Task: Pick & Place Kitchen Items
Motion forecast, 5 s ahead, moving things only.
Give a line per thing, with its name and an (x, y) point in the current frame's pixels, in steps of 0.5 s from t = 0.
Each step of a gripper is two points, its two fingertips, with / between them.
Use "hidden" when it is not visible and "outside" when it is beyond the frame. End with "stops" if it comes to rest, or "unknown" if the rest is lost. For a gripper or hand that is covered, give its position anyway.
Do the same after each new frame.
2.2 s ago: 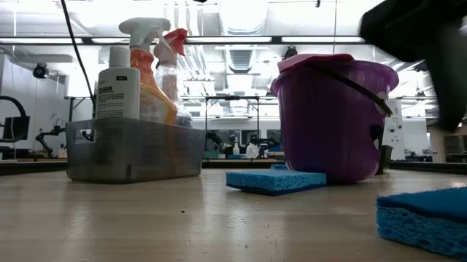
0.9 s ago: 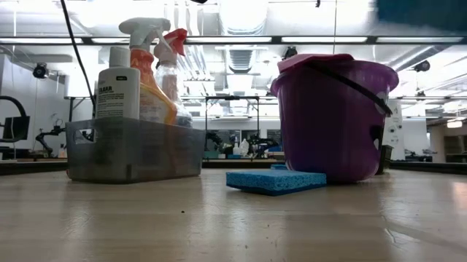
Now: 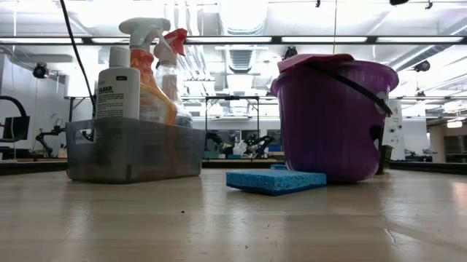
robot's right gripper: outside (358, 44)/(358, 45) (364, 106)/(365, 106) (374, 137)/(374, 136) (357, 141)/(358, 140) (353, 152)/(360, 146) (349, 145)/(360, 138) (351, 146)/(362, 139) (349, 139)/(360, 133) (336, 119)/(349, 115) (355, 145)/(371, 143)

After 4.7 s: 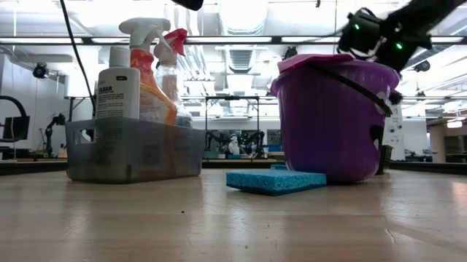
blue sponge: hidden hidden hidden hidden hidden hidden (381, 144) (380, 152) (379, 157) hidden hidden
small black basket: (366, 159) (367, 159) (368, 159) (368, 159) (369, 159) (372, 159) stops
robot's right gripper: (339, 127)/(354, 125) (359, 146)/(374, 145) (350, 133)/(365, 133) (352, 144)/(367, 145) (358, 150)/(374, 149) (360, 143)/(376, 144) (360, 133)/(375, 135) (368, 152)/(384, 151) (365, 151)/(381, 150) (363, 139)/(367, 139) (342, 115)/(358, 122)

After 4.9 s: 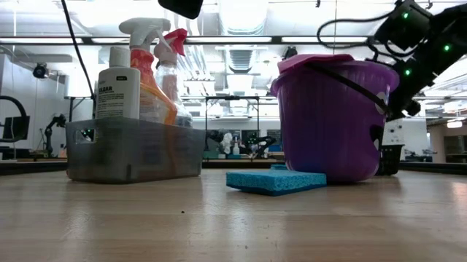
robot's right gripper: (349, 125)/(363, 128) (339, 93)/(350, 102) (355, 101)/(362, 105) (351, 138)/(355, 134) (339, 119)/(347, 113) (340, 55)/(332, 63) (346, 3)/(309, 15) (310, 103)/(259, 85) (320, 126)/(259, 110) (318, 183)/(257, 154) (299, 198)/(257, 173)

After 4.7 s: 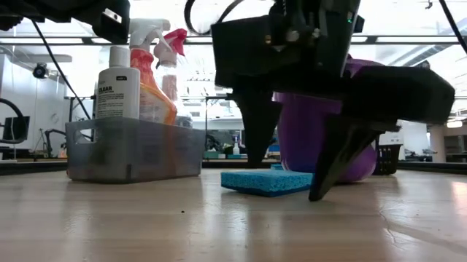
blue sponge: (271, 183) (265, 181) (263, 176) (252, 121) (102, 1) hidden hidden (309, 7) (348, 45) hidden (374, 139)
robot's right gripper: (308, 197)/(256, 167) (289, 193)/(263, 178) (272, 183)/(271, 183) (270, 103)/(269, 103) outside outside outside outside (346, 23)/(346, 23) (344, 94)/(344, 94) (347, 121)/(347, 121)

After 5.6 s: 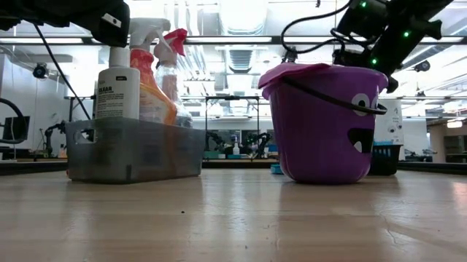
blue sponge: (374, 147) (371, 135) (379, 143) (376, 140) (377, 147) stops
white bottle: (117, 114) (117, 114) (117, 114) (117, 114) (117, 114) (115, 114) (111, 113) stops
robot's right gripper: (339, 114)/(339, 114) (345, 113)/(345, 113) (350, 141)/(350, 141) (343, 129)/(346, 128) (340, 125)/(352, 120) (332, 109)/(343, 104) (305, 88)/(312, 90) (287, 118)/(290, 120) (284, 141)/(283, 142) (284, 148)/(279, 151) (287, 159)/(280, 162)

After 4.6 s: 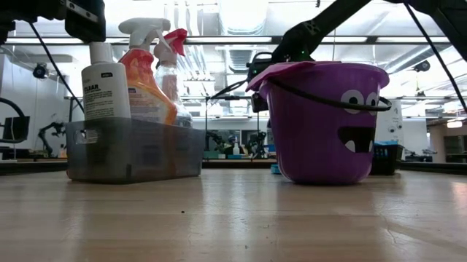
blue sponge: (287, 169) (287, 169) (290, 169) (285, 158) hidden hidden hidden (376, 124) (380, 138) stops
robot's right gripper: (284, 149)/(279, 153) (287, 161)/(280, 164) (288, 167)/(286, 168) (280, 154)/(280, 154) (275, 102)/(275, 102) (291, 77)/(291, 77) (346, 75)/(346, 75) (361, 116)/(361, 116) (362, 120)/(361, 119) (364, 120)/(358, 116) (364, 114)/(355, 115)

